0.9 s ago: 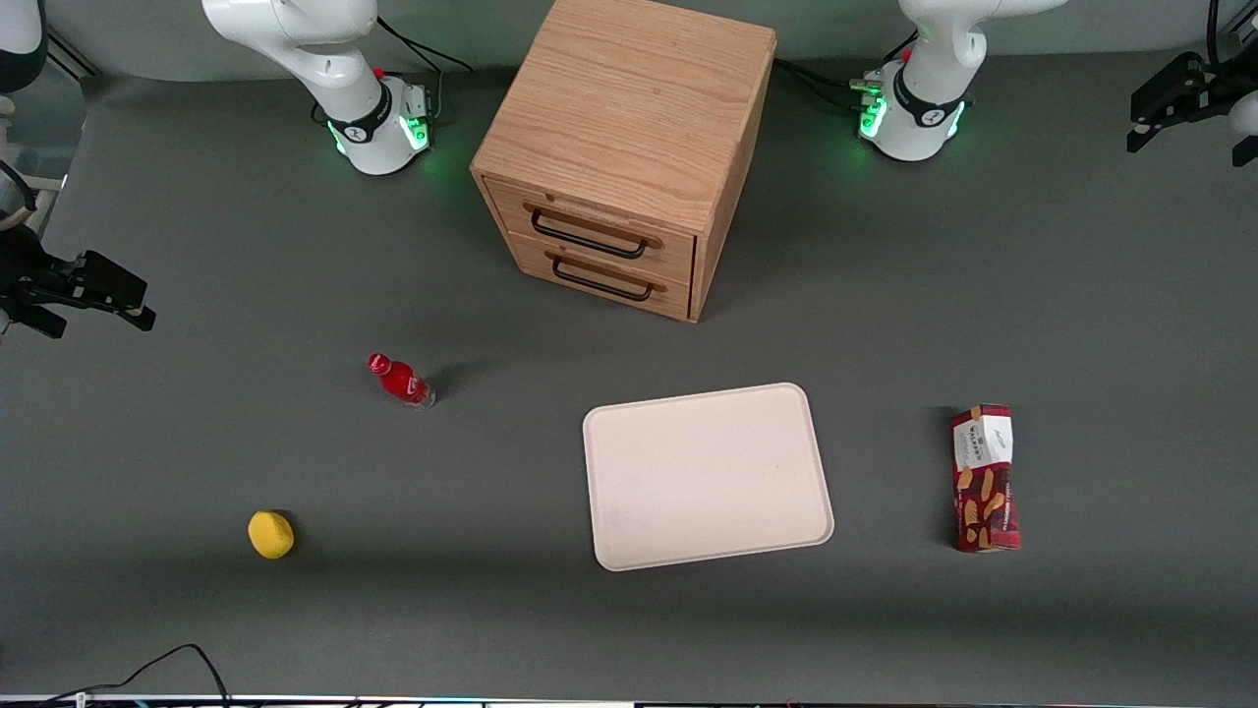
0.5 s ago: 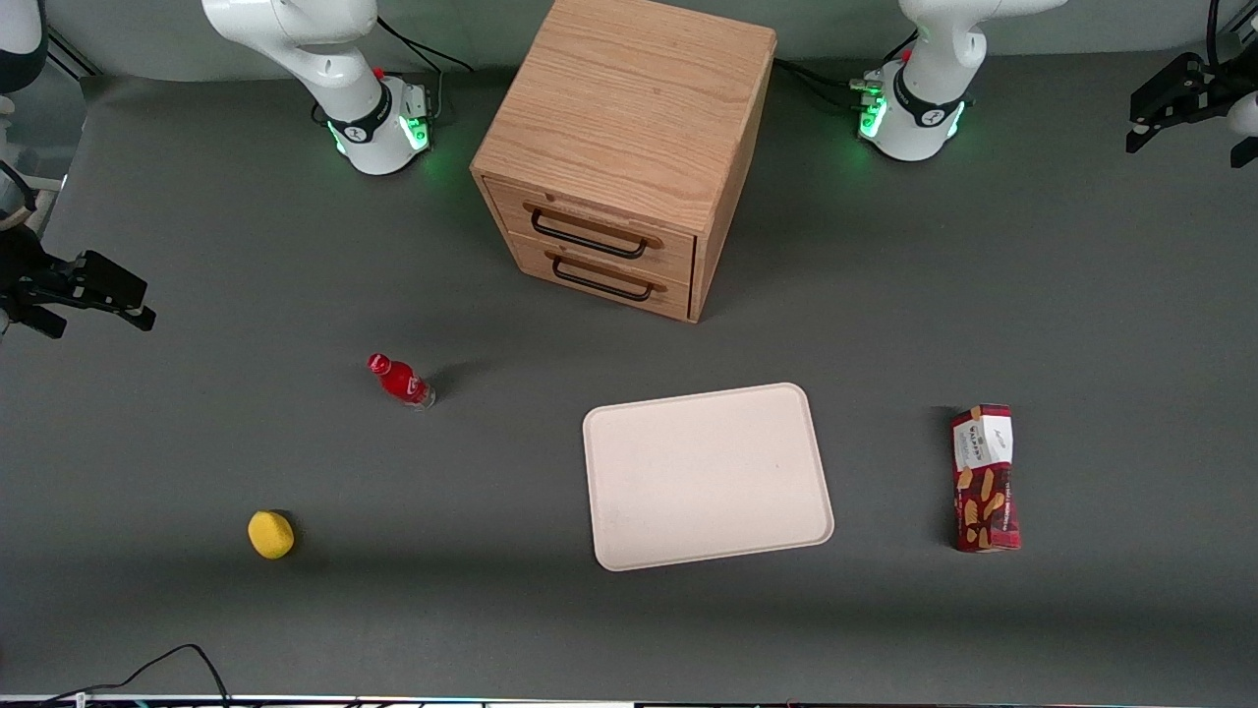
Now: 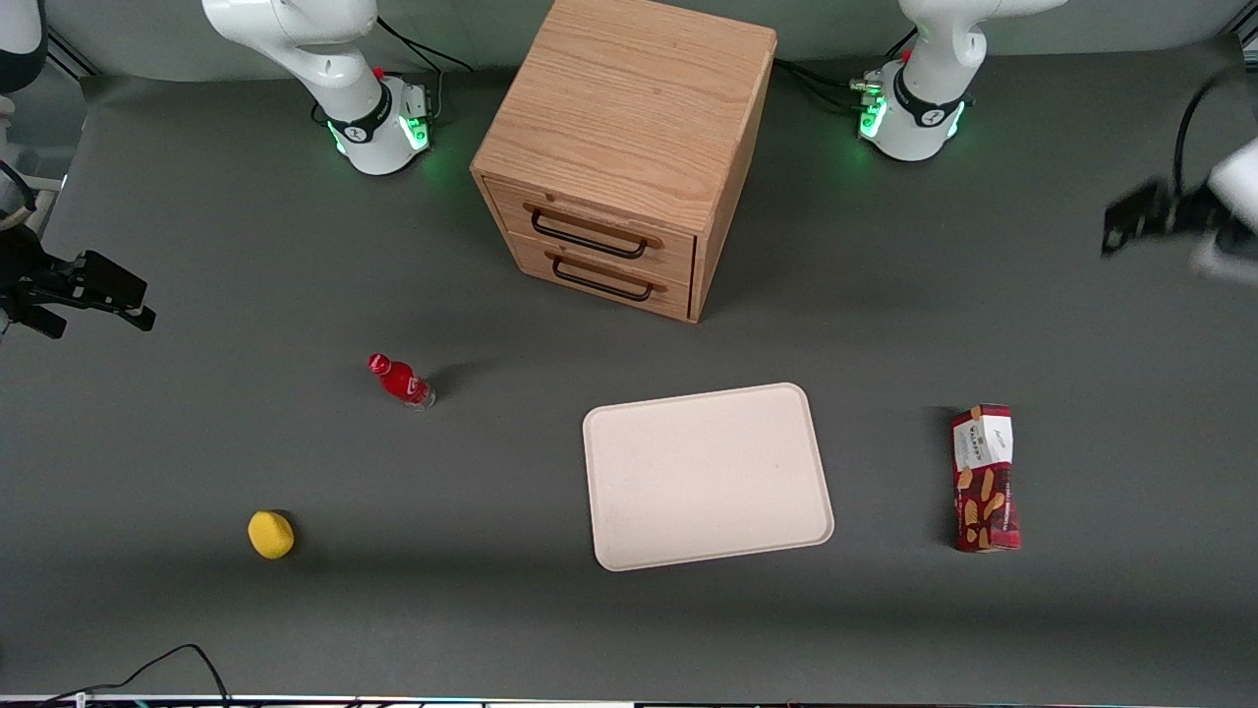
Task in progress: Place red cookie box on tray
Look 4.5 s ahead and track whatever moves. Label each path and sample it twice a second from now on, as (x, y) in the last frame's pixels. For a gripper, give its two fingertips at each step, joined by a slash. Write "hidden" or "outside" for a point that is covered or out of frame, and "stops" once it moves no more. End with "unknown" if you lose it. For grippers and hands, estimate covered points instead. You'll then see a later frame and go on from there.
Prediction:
red cookie box: (985, 478) (985, 478) (985, 478) (990, 480) (983, 459) (864, 428) (803, 449) (800, 464) stops
gripper: (1106, 248)/(1195, 264) (1007, 473)/(1074, 483) (967, 510)/(1026, 519) (985, 511)/(1001, 514) (1008, 497)/(1018, 497) (857, 453)/(866, 452) (807, 479)/(815, 477) (800, 493)/(814, 491) (813, 499)/(874, 488) (998, 401)/(1077, 406)

